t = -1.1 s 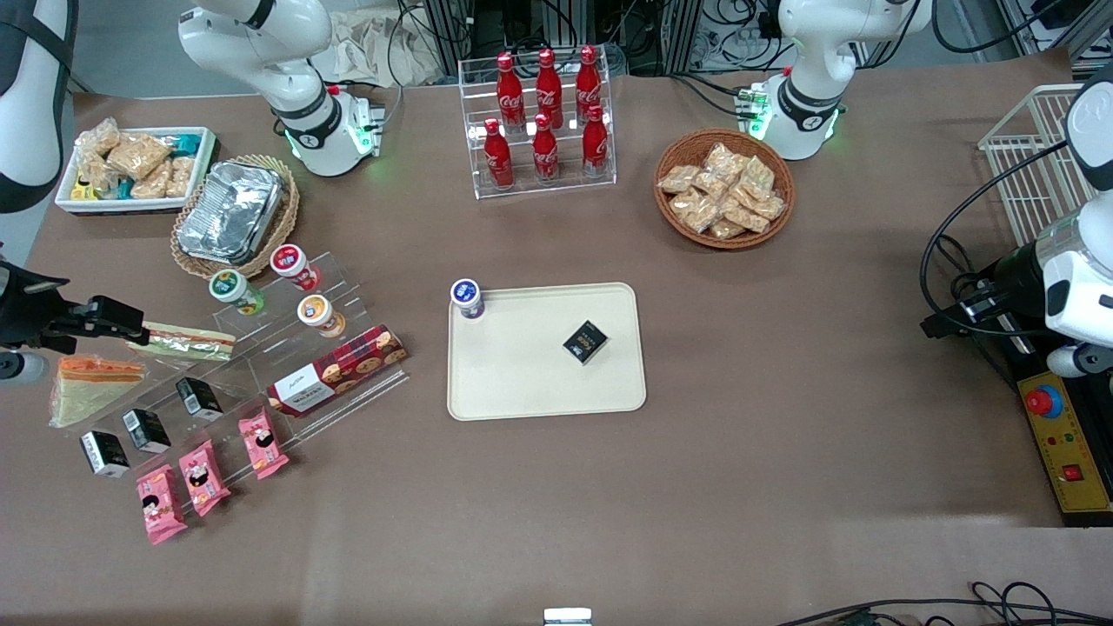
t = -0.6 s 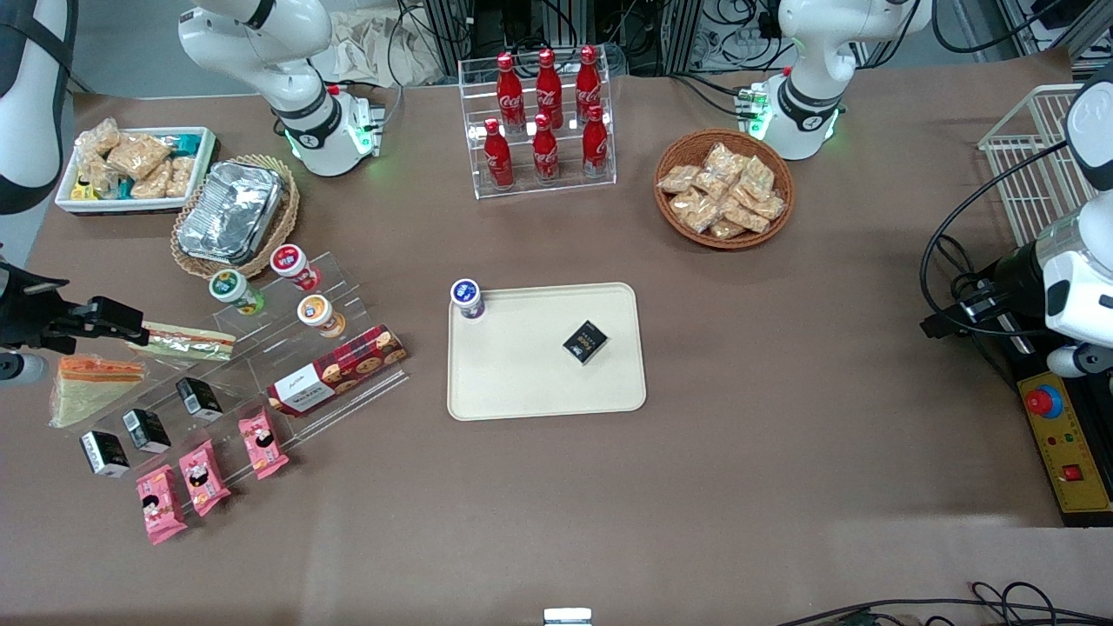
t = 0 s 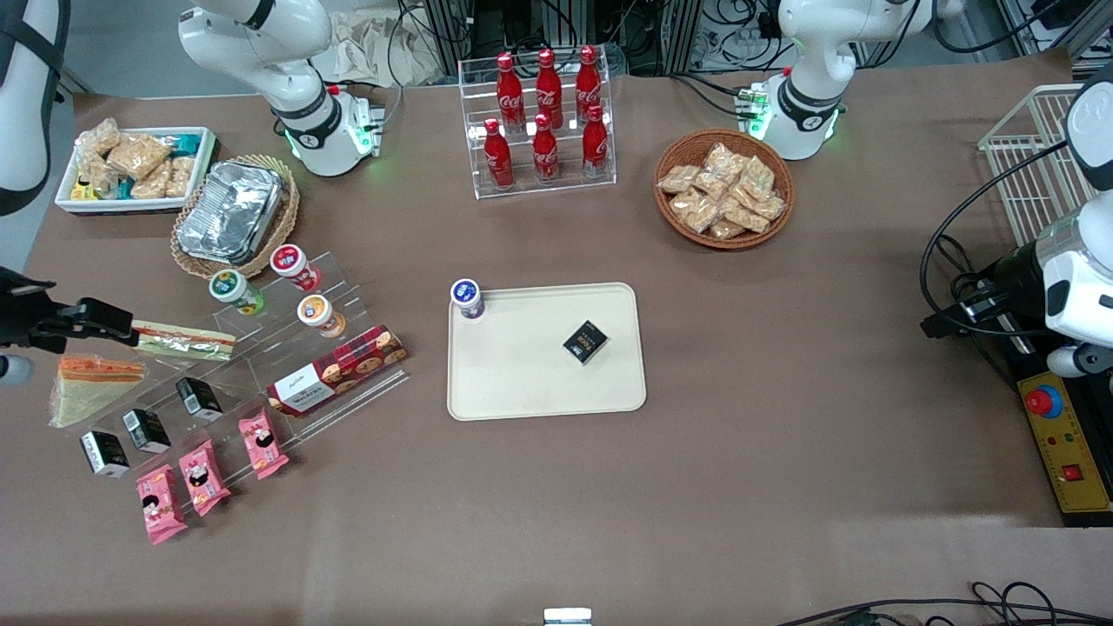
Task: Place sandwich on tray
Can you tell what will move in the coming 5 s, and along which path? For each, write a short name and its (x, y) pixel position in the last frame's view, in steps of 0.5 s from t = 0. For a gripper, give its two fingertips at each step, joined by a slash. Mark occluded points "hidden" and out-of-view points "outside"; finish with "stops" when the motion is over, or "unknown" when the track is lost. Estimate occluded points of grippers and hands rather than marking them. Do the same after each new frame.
wrapped triangular sandwich: (90, 384) (90, 384) (90, 384) (90, 384) (90, 384) (89, 387) (63, 393) (68, 398) (186, 383) (326, 367) (410, 370)
gripper: (69, 346)/(135, 340) (42, 339)/(108, 336) outside/(48, 332) (31, 339)/(64, 374) (58, 353)/(81, 391) (80, 366)/(89, 386) (53, 376)/(58, 381) (41, 372)/(47, 374) (159, 351)/(167, 350) (303, 336)/(312, 329) (401, 333)/(408, 326)

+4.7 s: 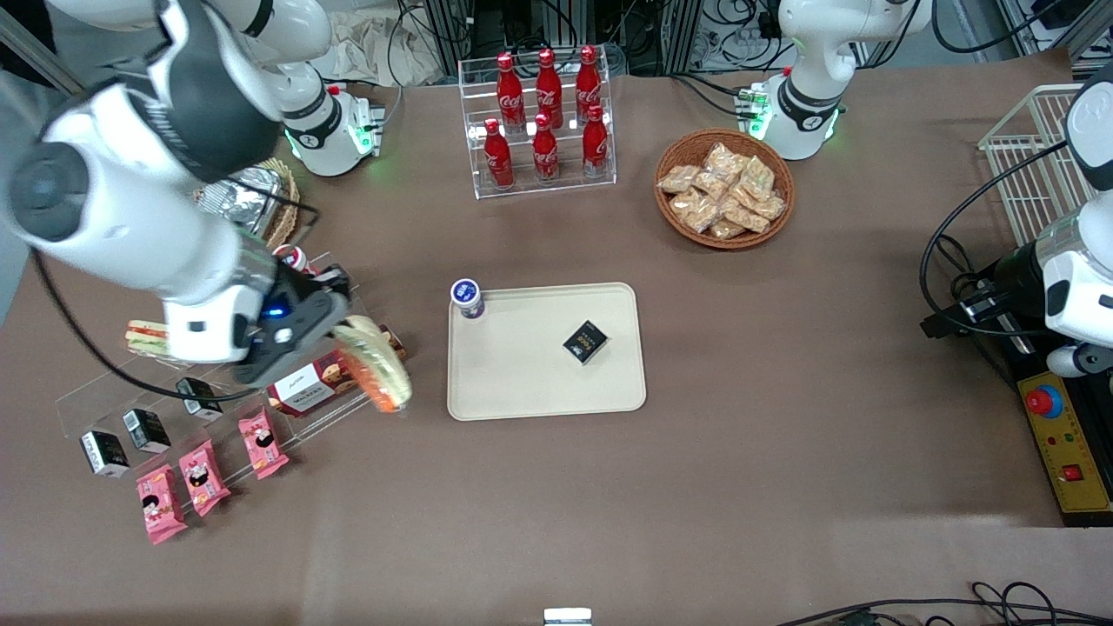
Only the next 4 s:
wrapped triangular sandwich: (370, 363) (431, 373) (492, 382) (528, 389) stops
gripper: (345, 334)/(352, 326) (419, 338)/(425, 330) (470, 368)/(475, 361) (499, 378)/(501, 371) (498, 386)/(507, 363) (485, 399)/(508, 354) (389, 379)/(443, 345) (256, 363)/(324, 354) (160, 350)/(226, 355)

